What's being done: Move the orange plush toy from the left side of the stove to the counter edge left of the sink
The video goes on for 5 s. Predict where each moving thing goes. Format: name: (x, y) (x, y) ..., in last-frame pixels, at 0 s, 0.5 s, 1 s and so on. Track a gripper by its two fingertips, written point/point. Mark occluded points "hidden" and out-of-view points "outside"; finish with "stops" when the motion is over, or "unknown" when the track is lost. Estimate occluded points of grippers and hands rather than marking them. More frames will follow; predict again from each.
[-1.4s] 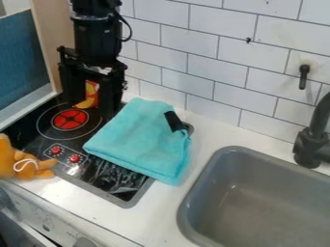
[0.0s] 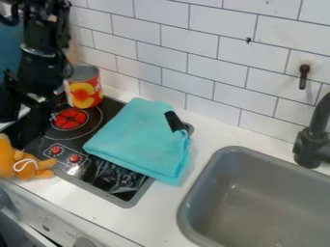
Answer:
orange plush toy: (22, 163) (22, 163) (22, 163) (20, 164) (18, 166) (52, 150) (88, 155) (119, 184) (146, 207) (147, 215) (130, 212)
black robot gripper: (5, 122)/(22, 147) (2, 132)/(23, 152) (0, 140)/(21, 154) (0, 146)/(13, 153) (0, 150)/(5, 152) (32, 131)/(39, 133) (66, 133)/(75, 135) (96, 162)/(106, 164) (122, 188)/(132, 190) (122, 183)/(140, 186) (104, 157)/(136, 162)

